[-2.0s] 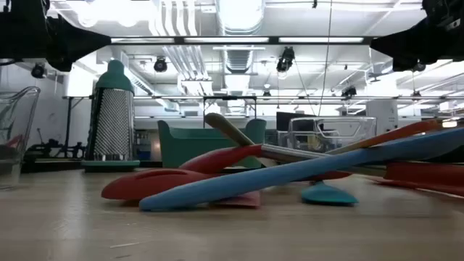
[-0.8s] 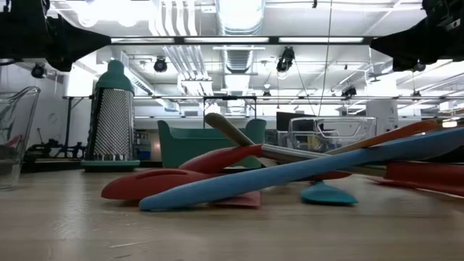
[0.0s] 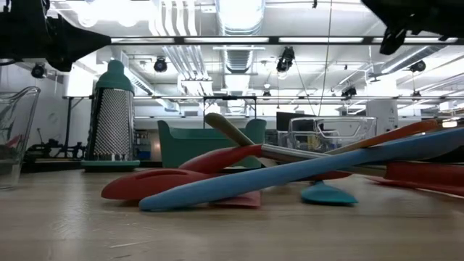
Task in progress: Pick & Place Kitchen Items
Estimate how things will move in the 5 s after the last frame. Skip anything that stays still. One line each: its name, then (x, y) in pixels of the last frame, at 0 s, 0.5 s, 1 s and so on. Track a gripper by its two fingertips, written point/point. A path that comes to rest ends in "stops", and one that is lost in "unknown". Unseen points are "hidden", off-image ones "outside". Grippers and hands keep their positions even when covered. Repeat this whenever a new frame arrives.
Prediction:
knife with olive-green handle: (249, 146) (249, 146) (249, 146) (249, 146) (248, 147) (247, 147) (244, 143) (241, 132) (236, 101) (244, 67) (272, 77)
knife with orange handle: (352, 147) (352, 147) (352, 147) (352, 147) (352, 147) (352, 147) (347, 148) (339, 149) (344, 148) (350, 147) (350, 147)
robot's right gripper: outside outside (241, 32)/(234, 41) (245, 98)/(224, 106) (244, 152)/(225, 152) (239, 142)/(226, 142) (229, 150)/(222, 149) (215, 140)/(214, 139) (190, 86)/(189, 86) (207, 59)/(207, 59) (238, 74)/(239, 73)

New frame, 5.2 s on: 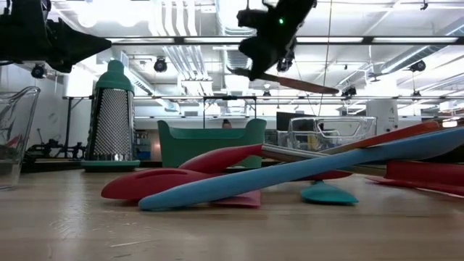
knife with olive-green handle: (283, 81) (310, 103) (323, 126) (327, 141) (328, 153) stops
robot's right gripper: (252, 81)/(253, 80) (282, 104)/(283, 103) (299, 123)/(301, 122) (306, 134)/(309, 132) (303, 133)/(307, 131) (288, 121)/(293, 118) (262, 108)/(269, 104) (232, 98)/(236, 98) (240, 111)/(241, 109) (259, 112)/(261, 121) (312, 109)/(316, 126)

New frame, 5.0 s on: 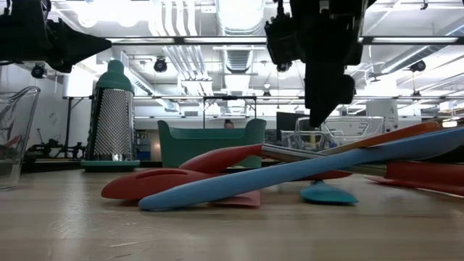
knife with orange handle: (350, 147) (350, 147) (348, 147) (344, 146) (333, 140) (327, 138) (299, 113) (301, 97) (316, 96) (336, 127) (336, 137)
blue silicone spoon: (308, 168) (308, 168) (308, 168) (311, 167) (304, 151) (309, 173) (308, 195) stops
red slotted spoon with steel shaft: (325, 162) (325, 162) (325, 162) (322, 162) (312, 160) stops
robot's right gripper: (312, 109)/(316, 126) (323, 136)/(332, 151) (327, 162)/(335, 172) (327, 162)/(330, 166) (321, 151)/(322, 155) (324, 151)/(325, 153) (302, 118)/(303, 120) (300, 80)/(301, 80) (317, 103)/(319, 102) (333, 132)/(334, 132) (330, 140)/(332, 140)

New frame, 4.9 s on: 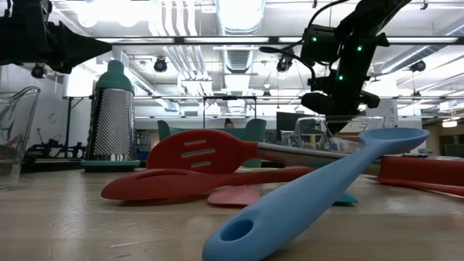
knife with orange handle: (336, 136) (336, 143) (336, 151) hidden hidden hidden hidden hidden hidden hidden hidden
robot's right gripper: (330, 138)/(331, 138) (332, 143)/(334, 142) (328, 141)/(331, 141) (268, 94)/(274, 97) (217, 95)/(227, 102) (210, 140)/(222, 142) (221, 162)/(231, 159) (226, 178)/(234, 174) (227, 178)/(229, 177) (223, 172)/(226, 171) (217, 126)/(219, 126)

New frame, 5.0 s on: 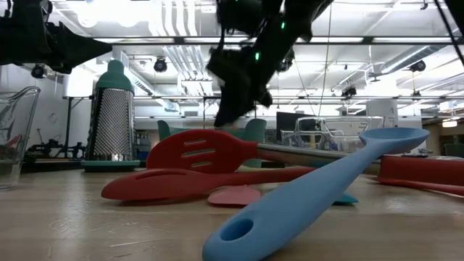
knife with mustard-brown handle: (233, 129) (281, 93) (299, 101) (311, 119) (322, 138) hidden hidden hidden hidden hidden hidden
robot's right gripper: (217, 126)/(219, 126) (272, 88)/(274, 87) (306, 111)/(309, 110) (310, 134)/(314, 132) (311, 138)/(316, 136) (300, 132)/(307, 129) (245, 101)/(254, 102) (228, 125)/(239, 127) (230, 161)/(242, 160) (228, 175)/(238, 172) (242, 155)/(251, 153)

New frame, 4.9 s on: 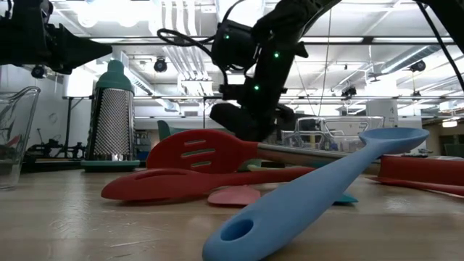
utensil with pale green handle: (274, 170) (274, 170) (274, 170) (274, 170) (274, 170) (274, 170) (274, 170) (276, 170) (273, 170) (267, 171) (265, 171)
robot's right gripper: (240, 155)/(248, 153) (244, 161)/(258, 158) (259, 165)/(271, 161) (257, 167)/(268, 164) (264, 172)/(272, 169) (253, 164)/(259, 163) (258, 153)/(258, 153) (262, 174)/(262, 174) (253, 155)/(253, 155) (266, 169)/(266, 169) (262, 165)/(262, 165)

